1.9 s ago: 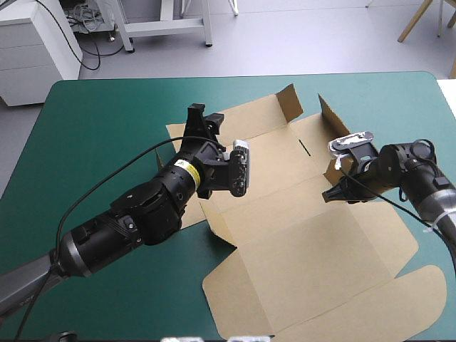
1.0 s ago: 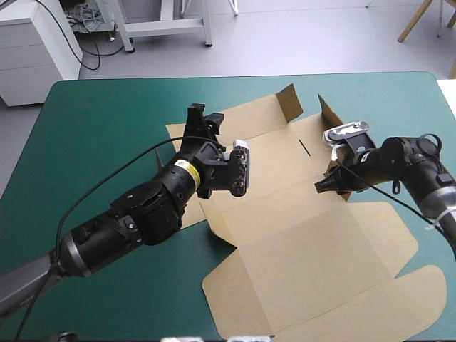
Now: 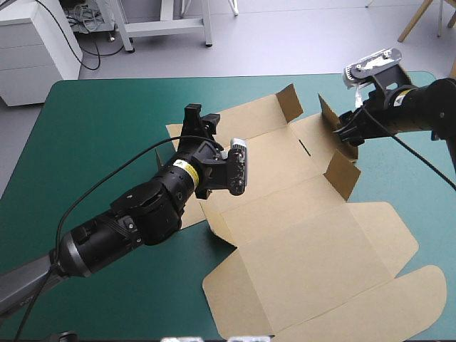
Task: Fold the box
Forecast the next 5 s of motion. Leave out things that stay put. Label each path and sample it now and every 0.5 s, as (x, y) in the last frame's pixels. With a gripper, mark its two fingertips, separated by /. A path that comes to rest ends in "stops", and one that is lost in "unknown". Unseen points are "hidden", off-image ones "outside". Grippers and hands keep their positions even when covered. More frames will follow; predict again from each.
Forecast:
brown cardboard box: (296, 222) (296, 222) (296, 222) (296, 222) (296, 222) (296, 222) (296, 218) (296, 210) (289, 202) (267, 200) (248, 212)
left gripper: (219, 118)/(217, 175) (213, 118)/(214, 176) (203, 120)/(216, 175) (145, 121)/(172, 160) (131, 126)/(149, 153) (117, 131)/(125, 145) (105, 134)/(110, 142) (96, 135)/(103, 145) (83, 137)/(93, 148) (76, 141)/(89, 151) (77, 142)/(90, 152)
right gripper: (340, 118)/(353, 145) (373, 106)/(384, 133) (346, 127)/(357, 146) (341, 139)/(352, 158) (339, 154)/(350, 164) (338, 169)/(347, 169) (332, 171)/(341, 166) (322, 158)/(329, 152) (308, 145)/(313, 139) (283, 137)/(284, 130) (258, 148)/(258, 142)

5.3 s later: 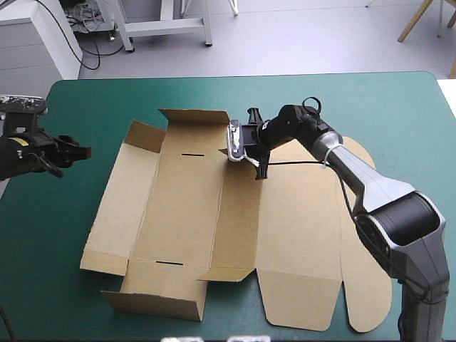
left gripper: (78, 143)/(90, 152) (78, 143)/(90, 152) (77, 143)/(89, 153) (72, 145)/(84, 154) (68, 150)/(80, 157) (78, 179)/(89, 183) (89, 208)/(98, 208) (99, 223)/(108, 223) (110, 225)/(119, 227) (120, 226)/(128, 230) (126, 216)/(129, 219)
right gripper: (244, 155)/(244, 148) (236, 160)/(235, 153) (234, 144)/(236, 130) (300, 127)/(309, 122) (360, 112)/(375, 115) (372, 112)/(387, 115) (384, 111)/(398, 114) stops

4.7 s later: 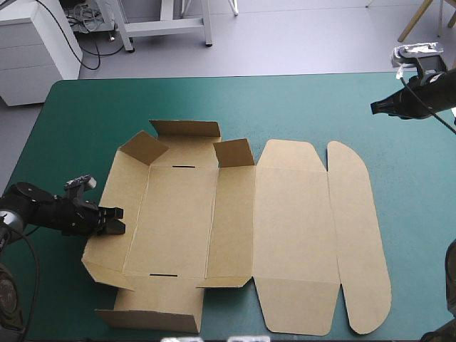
brown cardboard box: (235, 226) (241, 219) (239, 212) (256, 224) (245, 232) (238, 239) stops
left gripper: (123, 224)/(125, 229) (129, 210)/(132, 212) (142, 157)/(144, 161) (201, 130)/(203, 135) (210, 140)/(210, 145) (214, 153)/(213, 158) (214, 161)/(213, 166) stops
right gripper: (388, 110)/(401, 113) (388, 110)/(401, 113) (388, 98)/(401, 102) (396, 92)/(407, 98) (399, 90)/(408, 97) (396, 86)/(406, 97) (374, 83)/(388, 97) (341, 88)/(358, 100) (319, 106)/(333, 112) (313, 124)/(325, 126) (315, 143)/(322, 146)

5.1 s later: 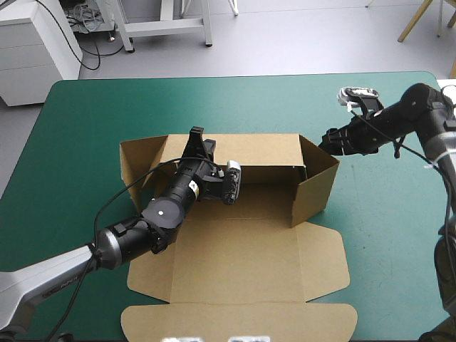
brown cardboard box: (237, 241) (235, 242) (227, 241) (217, 240) (217, 240) (217, 241) (220, 245) (237, 252) (239, 253) (246, 251) (253, 249)
left gripper: (215, 159)/(214, 165) (215, 159)/(214, 165) (214, 158)/(213, 164) (212, 157)/(212, 163) (212, 157)/(211, 163) (210, 155)/(209, 165) (208, 132)/(206, 189) (225, 143)/(224, 216) (252, 191)/(246, 263) (180, 146)/(196, 199) (100, 94)/(140, 125)
right gripper: (315, 149)/(321, 152) (309, 178)/(314, 183) (295, 194)/(299, 199) (284, 209)/(289, 214) (274, 203)/(282, 208) (283, 182)/(295, 186) (287, 179)/(297, 183) (289, 179)/(298, 184) (289, 180)/(299, 184) (293, 177)/(303, 181) (298, 175)/(307, 178)

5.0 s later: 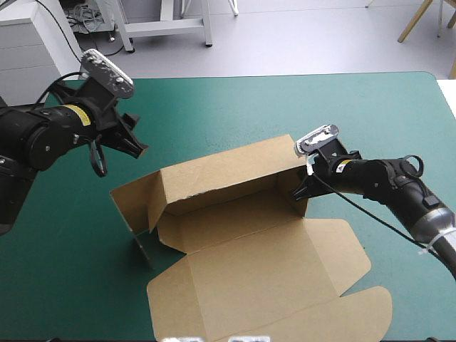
brown cardboard box: (254, 249) (280, 237) (289, 228) (290, 222) (290, 216) (290, 215) (290, 215) (290, 215) (291, 214) (299, 207) (308, 200)
left gripper: (98, 93)/(138, 123) (81, 106)/(96, 117) (75, 110)/(80, 114) (74, 109)/(79, 113) (74, 108)/(79, 113) (74, 110)/(79, 114) (75, 111)/(80, 116) (75, 113)/(80, 118) (77, 117)/(82, 121) (80, 127)/(85, 130) (83, 137)/(88, 139)
right gripper: (299, 175)/(307, 178) (330, 162)/(338, 164) (336, 151)/(346, 151) (326, 141)/(340, 139) (317, 132)/(335, 127) (321, 129)/(336, 124) (328, 126)/(338, 121) (325, 136)/(338, 130) (322, 145)/(339, 140) (336, 129)/(349, 126) (351, 112)/(360, 113)

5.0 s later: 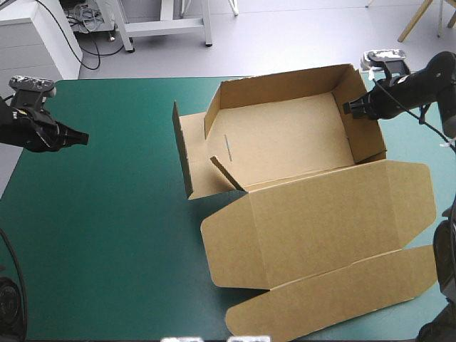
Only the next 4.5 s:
brown cardboard box: (308, 199) (299, 187) (295, 182) (298, 183) (307, 180) (298, 165) (283, 143) (269, 126) (277, 134) (273, 175)
left gripper: (83, 137)/(88, 140) (116, 151)/(119, 155) (152, 164)/(154, 168) (182, 161)/(184, 164) (193, 153)/(195, 157) (198, 136)/(200, 141) (213, 106)/(215, 111) (205, 80)/(207, 85) (199, 84)/(203, 87) (199, 110)/(204, 112)
right gripper: (351, 112)/(360, 113) (355, 101)/(364, 102) (357, 97)/(366, 98) (359, 98)/(367, 99) (359, 98)/(368, 99) (343, 86)/(351, 87) (330, 73)/(338, 73) (322, 64)/(330, 63) (326, 66)/(334, 65) (321, 96)/(329, 95)

